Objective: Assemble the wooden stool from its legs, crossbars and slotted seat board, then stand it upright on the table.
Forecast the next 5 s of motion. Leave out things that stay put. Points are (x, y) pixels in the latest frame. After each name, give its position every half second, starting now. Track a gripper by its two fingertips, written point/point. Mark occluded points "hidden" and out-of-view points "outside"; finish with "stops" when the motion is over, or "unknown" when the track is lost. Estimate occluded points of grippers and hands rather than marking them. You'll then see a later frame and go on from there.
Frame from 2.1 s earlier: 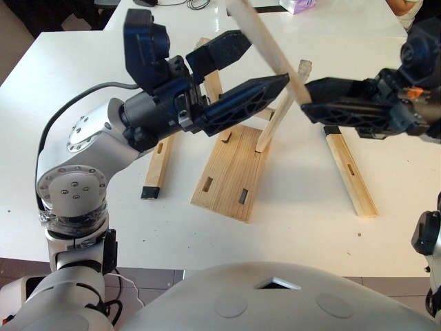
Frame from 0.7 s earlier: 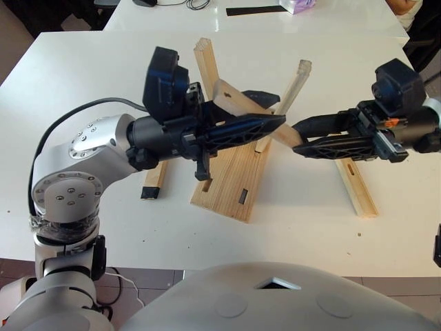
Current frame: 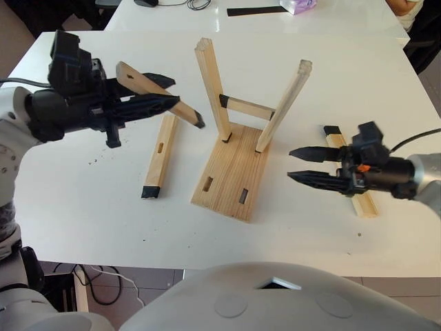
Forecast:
short wooden crossbar: (161, 96) (146, 114) (146, 134) (145, 142) (150, 147) (158, 154) (171, 155) (172, 154) (169, 154) (167, 153) (165, 153)
wooden leg with black-taped end: (160, 157) (160, 157) (159, 157) (160, 159) (165, 167) (172, 177) (180, 177) stops
left gripper: (176, 82)/(181, 99) (155, 103)/(161, 116) (155, 126)/(159, 139) (155, 135)/(158, 147) (161, 141)/(163, 153) (171, 148)/(172, 160) (183, 148)/(185, 160) (181, 152)/(187, 172) (175, 125)/(185, 144) (170, 97)/(182, 116) (167, 77)/(181, 94)
right gripper: (289, 153)/(287, 174) (238, 164)/(234, 183) (251, 165)/(245, 184) (253, 167)/(247, 185) (253, 167)/(247, 185) (254, 166)/(247, 185) (254, 166)/(247, 185) (254, 167)/(247, 185) (256, 164)/(251, 183) (259, 161)/(254, 180) (261, 158)/(255, 177)

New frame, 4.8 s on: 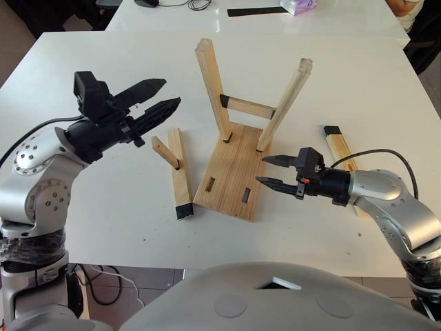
short wooden crossbar: (165, 153) (165, 153) (166, 153) (166, 153) (166, 153) (165, 153) (162, 152) (158, 150) (158, 150) (158, 150) (167, 122)
wooden leg with black-taped end: (180, 174) (180, 174) (180, 174) (179, 174) (179, 174) (178, 174) (174, 173) (170, 172) (170, 172) (170, 172) (192, 148)
slotted wooden seat board: (234, 172) (234, 172) (234, 172) (233, 172) (233, 173) (233, 174) (236, 175) (240, 175) (246, 173) stops
wooden leg with black-taped end: (214, 90) (214, 90) (214, 90) (215, 90) (217, 91) (219, 91) (220, 93) stops
wooden leg with black-taped end: (285, 105) (285, 105) (285, 105) (285, 107) (286, 109) (287, 111) (290, 110) (293, 110) (294, 104) stops
left gripper: (167, 81)/(181, 99) (167, 71)/(182, 87) (181, 99)/(194, 112) (182, 127)/(193, 142) (184, 156)/(193, 171) (184, 177)/(191, 194) (178, 170)/(186, 187) (173, 163)/(181, 181) (156, 171)/(169, 188) (153, 178)/(170, 192) (171, 163)/(189, 180)
right gripper: (261, 159)/(256, 178) (260, 157)/(253, 177) (258, 157)/(252, 176) (262, 157)/(254, 174) (266, 156)/(257, 173) (270, 154)/(260, 169) (274, 143)/(263, 158) (277, 133)/(266, 147) (295, 134)/(282, 146) (299, 133)/(285, 145) (295, 122)/(285, 139)

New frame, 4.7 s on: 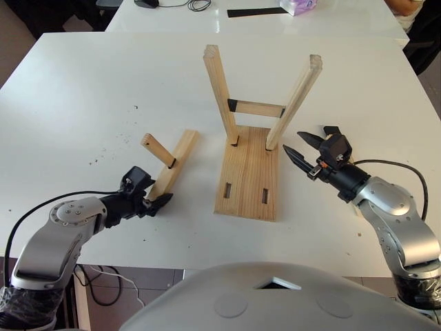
short wooden crossbar: (158, 150) (173, 104) (188, 57) (203, 10) (192, 48) (201, 59) (212, 53) (256, 139) (244, 175) (242, 179) (241, 163)
wooden leg with black-taped end: (170, 172) (206, 132) (243, 92) (279, 52) (296, 74) (316, 72) (325, 66) (318, 140) (298, 174) (294, 176) (288, 164)
slotted wooden seat board: (249, 172) (249, 172) (249, 172) (249, 172) (249, 172) (249, 172) (249, 172) (249, 172) (245, 172) (244, 170) (247, 157)
wooden leg with black-taped end: (221, 94) (221, 94) (221, 94) (221, 94) (221, 94) (221, 94) (221, 94) (220, 94) (220, 93) (221, 91) (221, 81)
wooden leg with black-taped end: (294, 102) (294, 102) (294, 102) (294, 102) (294, 102) (294, 102) (294, 102) (294, 102) (293, 102) (293, 101) (290, 87)
short wooden crossbar: (256, 108) (256, 108) (256, 108) (256, 108) (256, 108) (256, 108) (256, 108) (256, 108) (255, 108) (255, 106) (254, 94)
left gripper: (156, 181)/(173, 194) (181, 151)/(199, 171) (207, 122)/(225, 148) (233, 93)/(251, 125) (233, 121)/(247, 148) (241, 126)/(256, 157) (238, 137)/(248, 169) (186, 136)/(200, 154) (178, 127)/(192, 143) stops
right gripper: (297, 132)/(283, 145) (294, 114)/(286, 135) (292, 96)/(290, 125) (289, 78)/(294, 115) (303, 77)/(288, 105) (265, 76)/(272, 110) (273, 69)/(276, 101) (291, 137)/(290, 159) (276, 166)/(275, 190) (274, 169)/(273, 194) (271, 157)/(269, 178)

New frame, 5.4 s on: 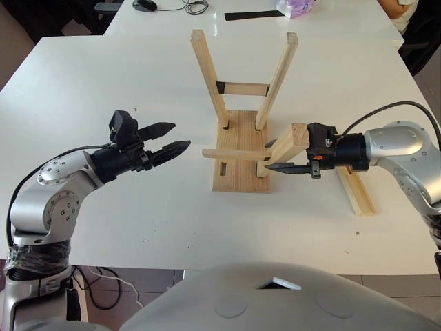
short wooden crossbar: (236, 155) (238, 153) (236, 151) (234, 154) (230, 147) (231, 151) (232, 155) stops
wooden leg with black-taped end: (282, 150) (283, 149) (280, 144) (278, 148) (273, 141) (275, 146) (278, 151) stops
wooden leg with black-taped end: (210, 79) (213, 81) (211, 83) (208, 83) (203, 81) (202, 80) stops
wooden leg with black-taped end: (277, 81) (278, 84) (275, 85) (272, 85) (267, 82) stops
short wooden crossbar: (243, 89) (245, 91) (243, 92) (240, 92) (235, 90) stops
left gripper: (176, 124)/(191, 141) (177, 126)/(192, 141) (178, 124)/(192, 141) (179, 124)/(193, 141) (173, 120)/(187, 135) (170, 119)/(185, 133) (167, 119)/(182, 132) (159, 117)/(176, 129) (136, 128)/(155, 137) (145, 118)/(163, 128) (152, 114)/(170, 125)
right gripper: (265, 146)/(264, 166) (266, 145)/(265, 165) (264, 142)/(263, 161) (262, 146)/(262, 165) (257, 139)/(257, 157) (271, 149)/(270, 168) (285, 159)/(283, 178) (307, 160)/(301, 183) (354, 159)/(334, 177) (357, 141)/(335, 150) (370, 128)/(351, 133)

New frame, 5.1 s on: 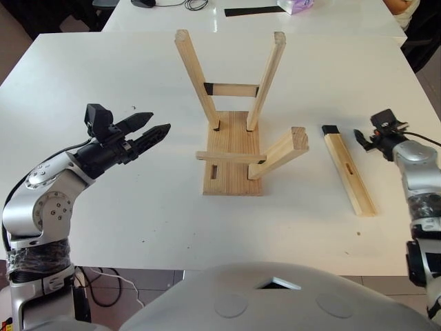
wooden leg with black-taped end: (351, 171) (341, 171) (338, 173) (338, 174) (339, 174) (348, 158) (366, 75) (320, 8) (286, 30) (252, 52) (189, 33)
left gripper: (154, 113)/(171, 125) (154, 118)/(171, 129) (145, 130)/(163, 140) (142, 135)/(162, 144) (140, 131)/(160, 140) (128, 114)/(150, 122) (115, 54)/(147, 56) (214, 1)/(262, 5) (250, 8)/(280, 27) (285, 14)/(298, 50) outside
right gripper: (372, 126)/(354, 130) (335, 128)/(318, 146) (354, 153)/(331, 169) (361, 178)/(328, 180) (356, 190)/(326, 185) (361, 179)/(337, 174) (377, 98)/(351, 98) (335, 11)/(309, 27) (320, 48)/(304, 77) (305, 85)/(298, 128) (343, 88)/(337, 119)

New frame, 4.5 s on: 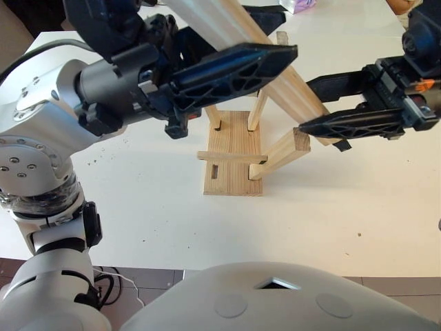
short wooden crossbar: (232, 157) (232, 157) (232, 157) (232, 157) (232, 157) (232, 157) (232, 166) (232, 178) (234, 174) (245, 152) (254, 136)
wooden leg with black-taped end: (279, 154) (279, 154) (279, 154) (279, 154) (279, 154) (279, 154) (281, 163) (283, 174) (284, 170) (291, 143) (296, 124)
wooden leg with black-taped end: (252, 52) (189, 33) (127, 15) (143, 63) (158, 110) (174, 157) (174, 162) (174, 169) (181, 168) (201, 151) (214, 138)
slotted wooden seat board: (234, 153) (234, 153) (234, 153) (234, 153) (234, 153) (234, 153) (233, 159) (233, 167) (235, 166) (240, 149) (244, 139)
wooden leg with black-taped end: (199, 80) (199, 80) (199, 80) (199, 80) (199, 80) (199, 80) (196, 86) (193, 94) (196, 93) (199, 80) (200, 72)
wooden leg with black-taped end: (268, 81) (268, 81) (268, 81) (268, 81) (268, 81) (268, 81) (267, 86) (265, 93) (268, 92) (266, 75) (263, 63)
short wooden crossbar: (233, 90) (233, 90) (233, 90) (233, 90) (233, 90) (233, 90) (231, 96) (229, 103) (232, 102) (233, 87) (232, 77)
left gripper: (285, 14)/(298, 50) outside outside outside outside (194, 146)/(195, 169) (195, 152)/(194, 175) (198, 162)/(195, 184) (204, 161)/(202, 184) (219, 143)/(220, 165) (228, 130)/(232, 149)
right gripper: (305, 85)/(298, 128) (343, 88)/(337, 119) (381, 90)/(375, 110) (366, 103)/(359, 123) (352, 115)/(344, 136) (337, 127)/(329, 149) (333, 128)/(325, 150) (331, 128)/(323, 152) (324, 127)/(318, 154) (323, 97)/(311, 123) (299, 59)/(282, 85)

